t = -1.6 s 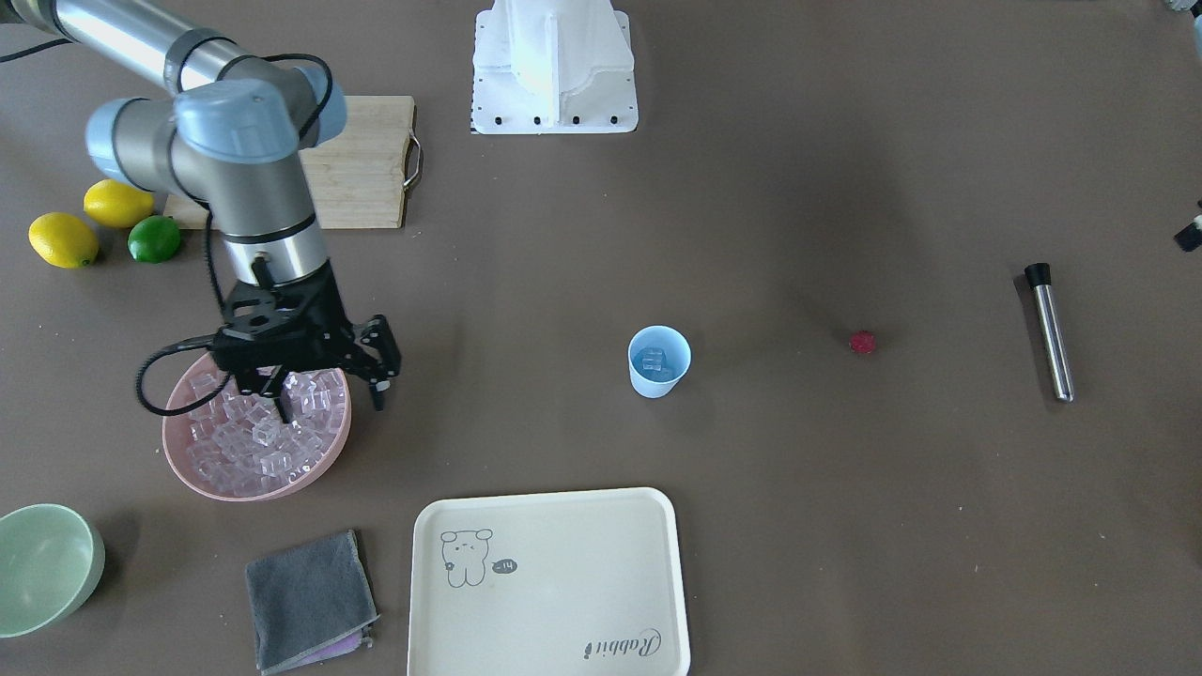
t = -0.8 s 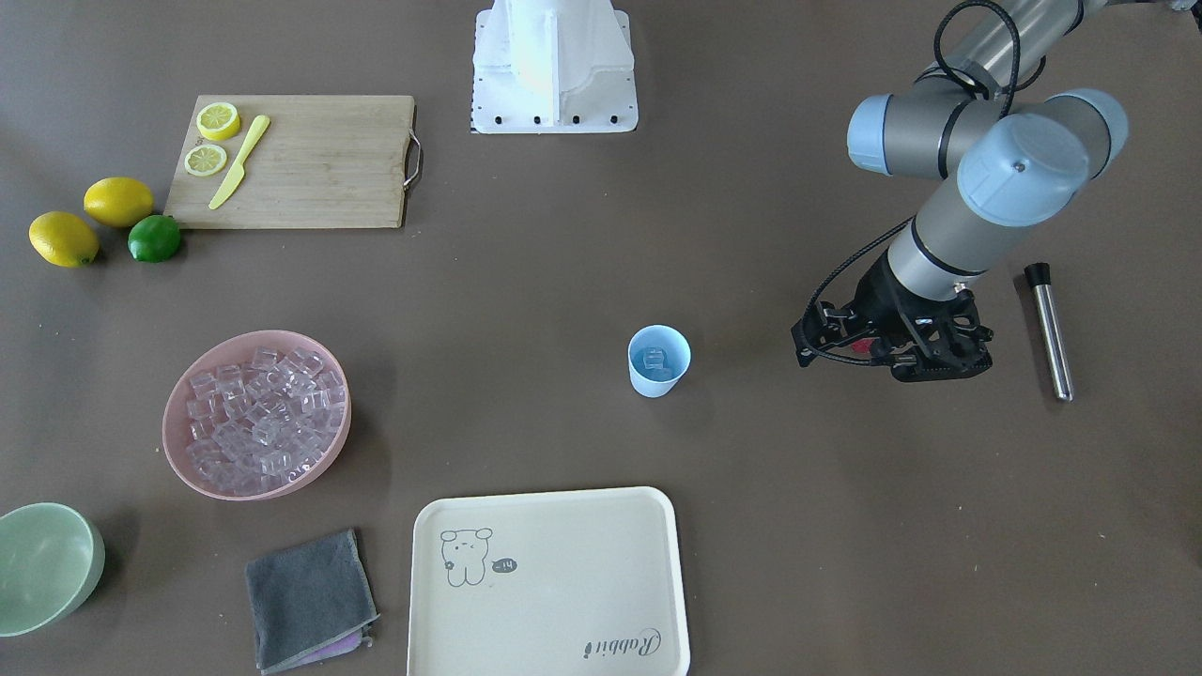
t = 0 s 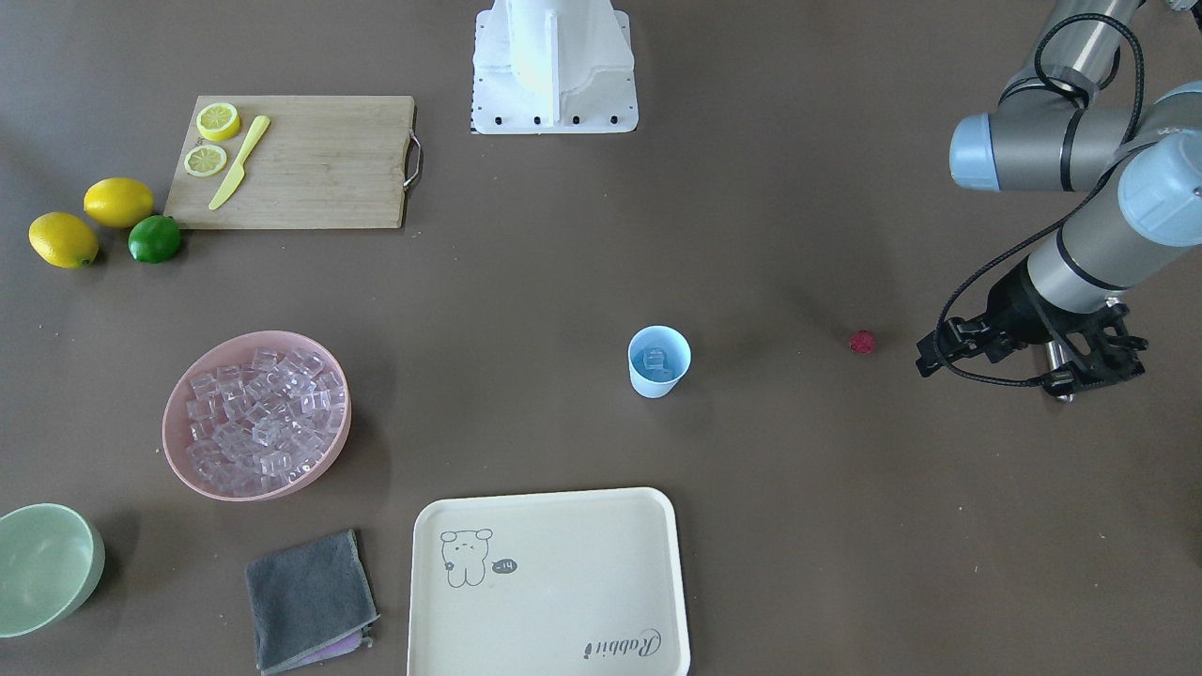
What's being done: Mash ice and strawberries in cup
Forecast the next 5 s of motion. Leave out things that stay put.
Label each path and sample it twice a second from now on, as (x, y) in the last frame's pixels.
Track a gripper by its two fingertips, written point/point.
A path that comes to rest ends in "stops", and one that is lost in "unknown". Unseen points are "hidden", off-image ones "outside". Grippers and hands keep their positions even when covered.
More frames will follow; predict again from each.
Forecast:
red strawberry: (862, 342) hidden hidden hidden hidden hidden hidden (758, 362) (701, 372) (657, 378) (657, 372)
robot's left gripper: (984, 359)/(920, 370) (968, 351)/(905, 361) (930, 353)/(866, 359) (906, 348)/(842, 351) (890, 345)/(833, 349) (861, 348)/(839, 349) (840, 354)/(818, 354) (746, 354)/(723, 356) (682, 351)/(659, 353) (724, 347)/(665, 355) (954, 350)/(885, 355)

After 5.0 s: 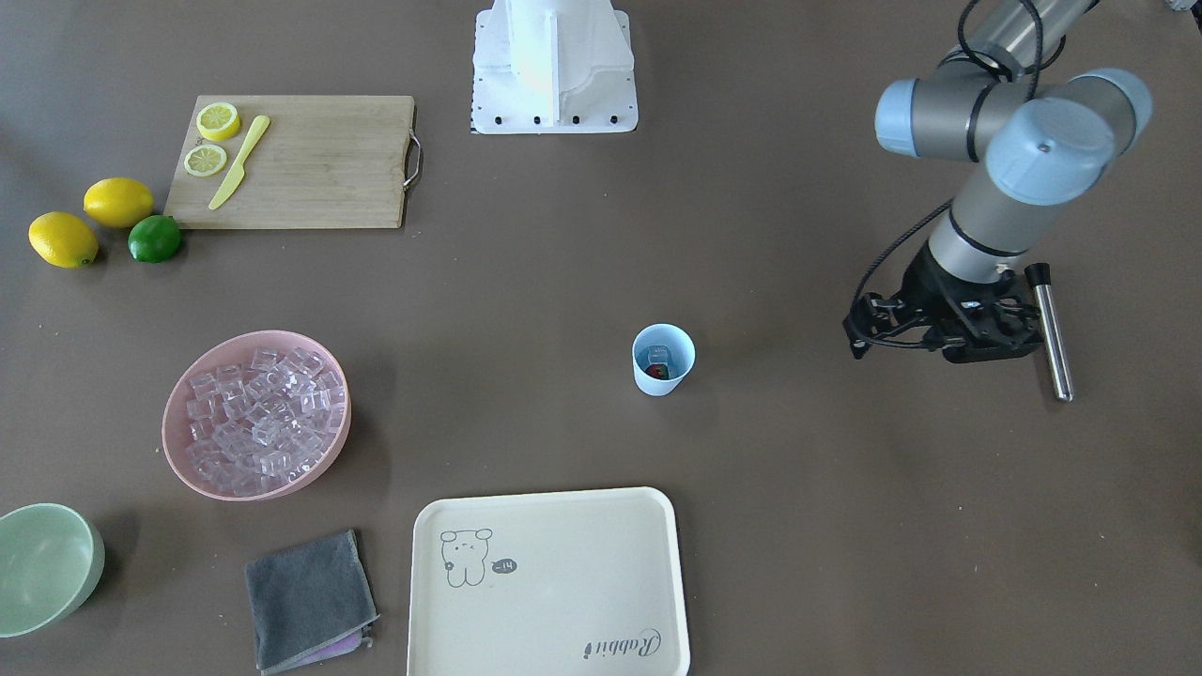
steel muddler with black tip: (1050, 332) (1050, 332) (1050, 332) (1050, 332) (1046, 337) (1041, 346) (1031, 362) (957, 377) (828, 371) (764, 362) (701, 352)
robot's left gripper: (932, 349)/(864, 354) (1110, 367)/(1043, 366) (1115, 368)/(1057, 368) (1088, 369)/(1044, 368) (1068, 370)/(1050, 369) (1058, 371)/(1039, 369) (1065, 408)/(1043, 402) (1015, 419)/(988, 405) (832, 390)/(804, 370) (670, 363)/(649, 344) (673, 360)/(654, 342)

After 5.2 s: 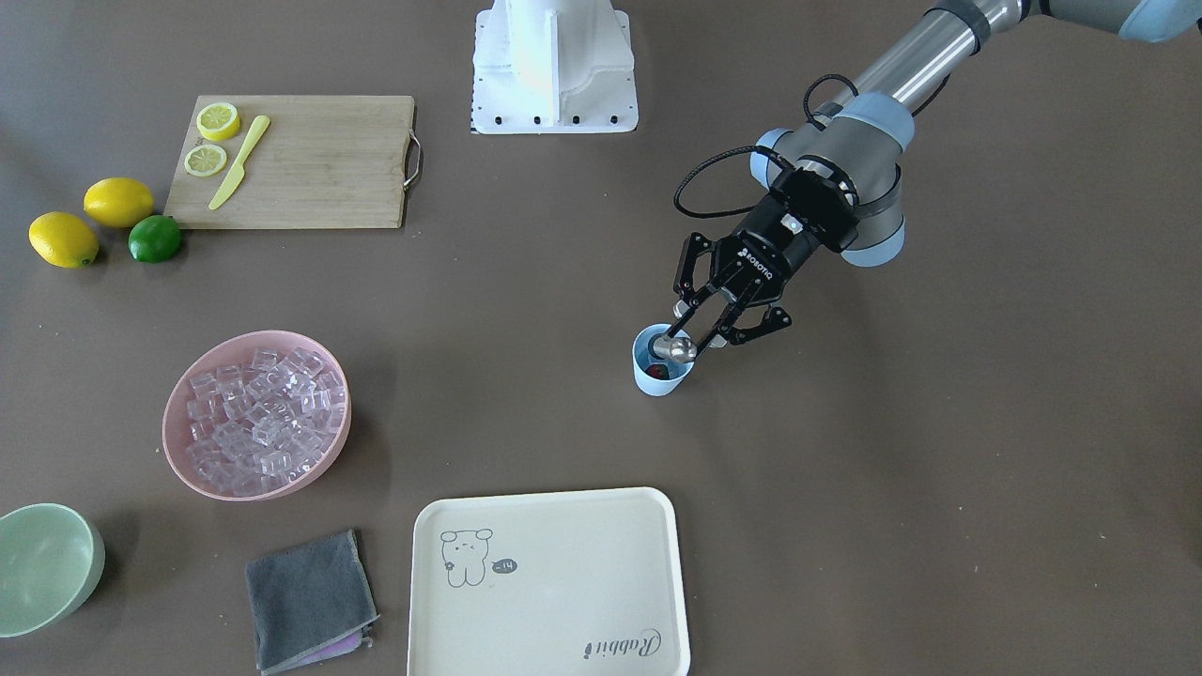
steel muddler with black tip: (670, 347) (670, 349) (672, 350) (674, 351) (723, 358) (803, 369) (889, 353) (978, 319) (1066, 285) (1079, 283) (1071, 290)
robot's left gripper: (682, 358)/(663, 341) (684, 362)/(666, 345) (707, 366)/(687, 347) (687, 360)/(668, 342) (686, 367)/(668, 351) (747, 390)/(726, 371) (1036, 382)/(1016, 372) (1115, 327)/(1099, 325) (1113, 315)/(1096, 313) (1115, 322)/(1083, 317) outside/(1184, 308)

